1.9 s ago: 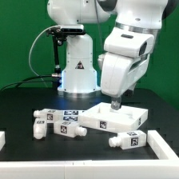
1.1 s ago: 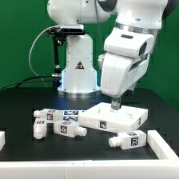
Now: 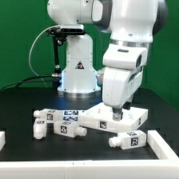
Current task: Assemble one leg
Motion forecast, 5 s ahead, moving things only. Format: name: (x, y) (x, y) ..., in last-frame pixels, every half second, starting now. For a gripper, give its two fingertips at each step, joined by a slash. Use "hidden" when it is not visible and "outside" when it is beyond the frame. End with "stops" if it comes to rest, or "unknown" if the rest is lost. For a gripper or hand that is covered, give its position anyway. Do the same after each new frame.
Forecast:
white table leg: (129, 140) (129, 140) (129, 139) (122, 135) (103, 126) (83, 113) (67, 105) (52, 104) (32, 111) (17, 120) (17, 121)
gripper: (118, 119)/(126, 110) (121, 125)/(128, 116) (127, 143)/(133, 133) (125, 144)/(130, 135) (112, 136)/(116, 131) (68, 108)/(75, 106) (68, 111)/(74, 108) (33, 103)/(42, 102) (19, 106)/(28, 104) (9, 120)/(18, 118) (3, 115)/(23, 111)

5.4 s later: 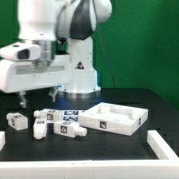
white table leg: (69, 129) (69, 129) (69, 129) (68, 131) (67, 131) (67, 131) (67, 131) (67, 131) (68, 131) (65, 123) (57, 112)
gripper: (28, 107)/(49, 103) (41, 113)/(61, 108) (56, 129)/(72, 122) (59, 128)/(70, 124) (64, 126)/(64, 126) (68, 118)/(69, 118) (62, 122)/(73, 116) (62, 134)/(76, 126) (61, 135)/(72, 128) (61, 128)/(67, 124) (47, 109)/(54, 107)

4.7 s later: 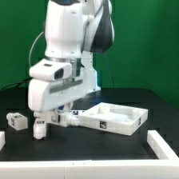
white table leg: (62, 119) (53, 107) (54, 115) (53, 121) (50, 122) stops
white table leg: (40, 128) (40, 128) (39, 128) (38, 128) (36, 129) (34, 130) stops
white square tabletop: (114, 118) (114, 118) (114, 118) (114, 118) (114, 118) (114, 118) (114, 118) (114, 118) (114, 118) (112, 114) (110, 104)
gripper: (56, 119)/(62, 116) (48, 110)/(55, 108) (54, 121)/(61, 118) (47, 124)/(54, 120) (43, 125)/(55, 119) (59, 106)/(75, 101) (77, 110)/(91, 105) (91, 126)/(104, 120) (94, 127)/(103, 122) (95, 121)/(96, 121) (82, 103)/(84, 102)

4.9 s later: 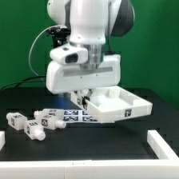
white square tabletop: (110, 104) (110, 104) (109, 114) (107, 121) (107, 130) (110, 138) (116, 144) (122, 150) (123, 151) stops
gripper: (83, 104)/(85, 103) (82, 104)/(84, 104) (74, 108)/(76, 108) (70, 113)/(73, 113) (70, 124)/(72, 124) (71, 136)/(74, 136) (81, 144)/(84, 144) (83, 144)/(86, 144) (72, 114)/(98, 114) (70, 112)/(99, 110) (47, 105)/(70, 97)

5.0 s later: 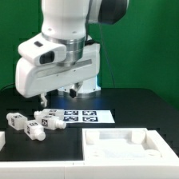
white table leg: (17, 121) (17, 121) (17, 121) (17, 121) (17, 121) (17, 121) (17, 121) (17, 120) (22, 110) (19, 119) (18, 123)
white table leg: (34, 130) (34, 130) (34, 130) (34, 130) (34, 130) (34, 130) (34, 130) (34, 130) (35, 131) (40, 133) (42, 134)
gripper: (47, 105)/(70, 97) (46, 108)/(68, 99) (17, 110)/(40, 104) (14, 114)/(37, 107) (8, 113)/(31, 108) (6, 118)/(28, 113) (3, 119)/(25, 114) (8, 118)/(19, 116) (16, 105)/(25, 102) (26, 91)/(27, 91) (21, 93)/(30, 91)

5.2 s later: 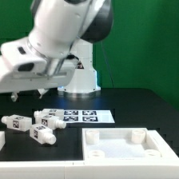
white table leg: (18, 123) (18, 123) (18, 123) (18, 123) (18, 123) (17, 123) (17, 119) (27, 100) (37, 96) (57, 87) (78, 77)
gripper: (18, 99)/(33, 97) (16, 108)/(35, 101) (14, 113)/(31, 105) (10, 120)/(28, 113) (11, 122)/(30, 115) (9, 125)/(24, 118) (14, 118)/(22, 115) (23, 100)/(31, 98) (46, 88)/(55, 86) (64, 68)/(76, 65) (55, 71)/(67, 69)

